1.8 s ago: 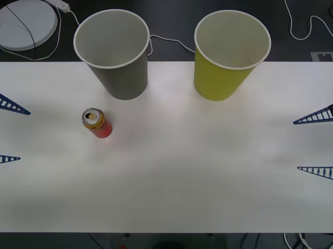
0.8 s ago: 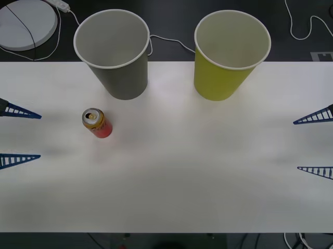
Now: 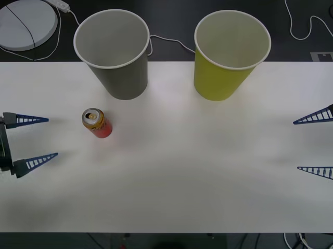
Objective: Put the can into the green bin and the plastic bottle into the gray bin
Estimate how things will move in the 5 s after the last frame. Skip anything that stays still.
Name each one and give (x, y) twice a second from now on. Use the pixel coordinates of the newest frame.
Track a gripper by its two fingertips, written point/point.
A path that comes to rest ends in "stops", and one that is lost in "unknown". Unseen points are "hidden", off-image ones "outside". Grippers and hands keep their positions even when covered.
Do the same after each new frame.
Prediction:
orange and red soda can: (97, 123) (97, 123) (97, 123) (97, 123) (97, 123) (97, 123) (97, 123) (95, 122) (82, 120) (70, 117) (78, 109)
robot's left gripper: (57, 154)/(49, 122) (67, 153)/(57, 123) (78, 149)/(67, 121) (92, 144)/(80, 118) (105, 138)/(92, 113) (113, 135)/(100, 110) (109, 127)/(104, 117) (107, 124)/(104, 119) (96, 124)/(94, 118) (82, 122)/(80, 116) (80, 118)/(78, 111)

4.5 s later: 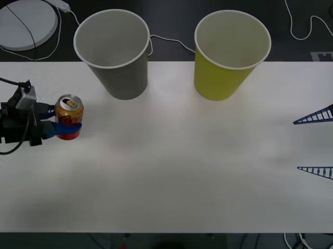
orange and red soda can: (69, 117) (79, 109) (89, 100) (106, 85) (135, 57) (164, 29) (195, 21) (225, 14) (251, 9) (248, 10) (215, 70)
robot's left gripper: (82, 122)/(80, 115) (81, 118)/(78, 111) (89, 113)/(86, 106) (120, 94)/(116, 86) (142, 64)/(138, 57) (174, 40)/(170, 33) (213, 21)/(207, 15) (249, 10)/(242, 4) (256, 16)/(248, 12) (259, 20)/(242, 9) (268, 24)/(237, 2)

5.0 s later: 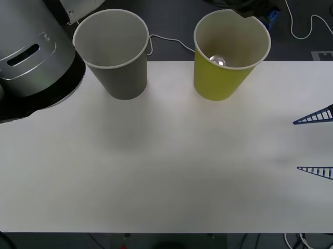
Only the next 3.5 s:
robot's left gripper: (268, 24)/(237, 2) (242, 32)/(216, 8) (192, 49)/(175, 19) (149, 77)/(137, 43) (107, 112)/(102, 72) (85, 146)/(88, 104) (74, 161)/(80, 119) (70, 162)/(77, 121)

